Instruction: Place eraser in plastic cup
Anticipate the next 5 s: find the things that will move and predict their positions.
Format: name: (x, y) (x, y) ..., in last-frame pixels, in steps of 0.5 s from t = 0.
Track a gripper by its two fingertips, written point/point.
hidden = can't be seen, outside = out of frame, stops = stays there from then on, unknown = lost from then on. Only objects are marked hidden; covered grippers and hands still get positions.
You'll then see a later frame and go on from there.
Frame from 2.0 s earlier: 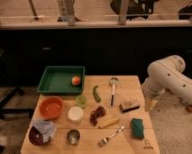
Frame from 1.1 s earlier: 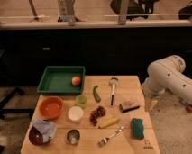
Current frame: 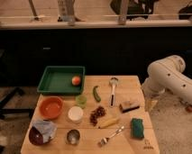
whiteboard eraser: (130, 107) (130, 107) (130, 107) (130, 107) (130, 107) (130, 107) (130, 107) (130, 107) (130, 107) (130, 107) (131, 102)
robot's right gripper: (147, 111)/(141, 89) (146, 110)/(139, 89) (142, 110)/(134, 90) (141, 109)/(131, 90) (140, 111)/(129, 94) (138, 114)/(127, 97) (134, 113)/(124, 97) (133, 114)/(123, 98) (133, 115)/(124, 100) (131, 111)/(127, 103) (130, 103)/(130, 102)

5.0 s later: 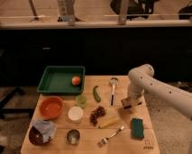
whiteboard eraser: (131, 102) (133, 99) (132, 99) (130, 99) (117, 100) (106, 100) (104, 99) (104, 99) (96, 98) (88, 98) (83, 98)
robot's right gripper: (130, 103)/(130, 102) (131, 99)/(131, 98) (131, 99)/(131, 98) (130, 100)/(130, 98) (116, 100)/(115, 99) (104, 100)/(103, 98) (103, 99)/(102, 98) (102, 100)/(102, 99) (94, 98)/(94, 97) (86, 98)/(86, 97) (81, 99)/(81, 97)

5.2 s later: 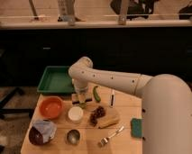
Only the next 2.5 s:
robot's right gripper: (80, 98)/(80, 97) (79, 98)/(79, 97) (80, 100)/(79, 97) (81, 105)/(78, 92) (81, 107)/(78, 90) (81, 107)/(78, 90)

